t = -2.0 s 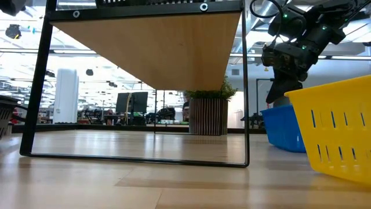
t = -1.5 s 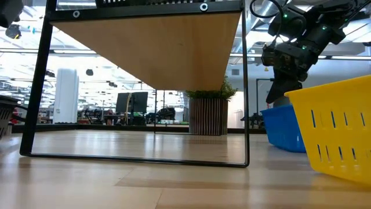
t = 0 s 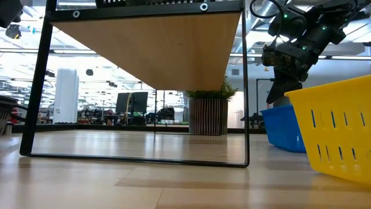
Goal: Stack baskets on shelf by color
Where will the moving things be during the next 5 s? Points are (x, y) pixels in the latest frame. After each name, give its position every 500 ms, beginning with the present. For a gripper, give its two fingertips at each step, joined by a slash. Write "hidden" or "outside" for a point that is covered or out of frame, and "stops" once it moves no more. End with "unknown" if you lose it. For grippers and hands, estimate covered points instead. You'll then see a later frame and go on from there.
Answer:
black plastic basket: (5, 114) (3, 87) (14, 94) (25, 102) (28, 104) (27, 102) stops
robot's left gripper: outside outside outside (9, 25)/(9, 24) (10, 28)/(10, 28) outside outside outside outside outside outside

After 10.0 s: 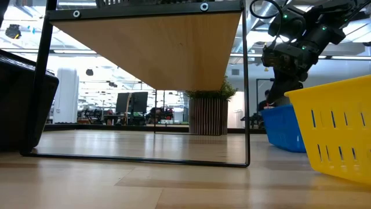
robot's left gripper: outside outside outside outside outside outside outside outside outside outside/(6, 21) outside/(4, 68)

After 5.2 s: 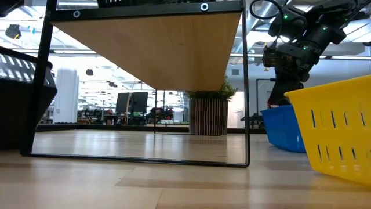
black plastic basket: (23, 98) (16, 83) (24, 38) hidden hidden hidden hidden hidden hidden hidden hidden
robot's right gripper: (270, 101)/(270, 101) (270, 101)/(270, 101) (263, 96)/(263, 97) (263, 97)/(263, 97) (263, 97)/(263, 97) (264, 97)/(264, 97) stops

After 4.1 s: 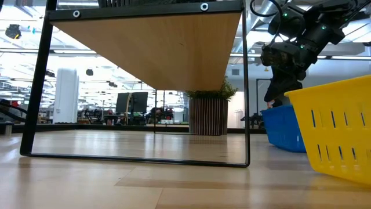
blue plastic basket: (301, 128) (301, 128) (301, 128) (301, 128) (301, 128) (301, 128) (286, 127) (59, 122) (29, 121) (23, 121) (23, 121)
robot's right gripper: (266, 99)/(266, 99) (266, 99)/(266, 99) (266, 99)/(266, 99) (271, 100)/(271, 101) (280, 101)/(280, 101) (312, 105)/(312, 105) outside (279, 100)/(279, 100) outside outside outside

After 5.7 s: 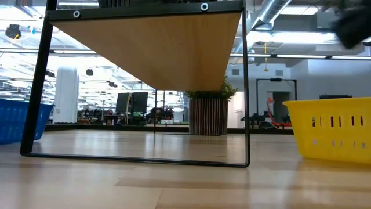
yellow plastic basket: (332, 129) (316, 111) (88, 122) (88, 122) (88, 122) (88, 122) (88, 122) (94, 119) (99, 114) (98, 94) (97, 63)
robot's left gripper: outside outside outside outside (79, 50)/(91, 41) (97, 82)/(105, 73) (101, 108)/(106, 102) (93, 124)/(96, 121) (87, 121)/(87, 121) (77, 92)/(77, 92) (80, 59)/(80, 59)
robot's right gripper: outside outside (279, 78)/(279, 78) (298, 91)/(298, 91) (300, 100)/(300, 100) (288, 103)/(288, 103) (287, 104)/(288, 104) (292, 105)/(292, 105) (283, 103)/(283, 104) (243, 78)/(243, 78) (234, 57)/(234, 57)

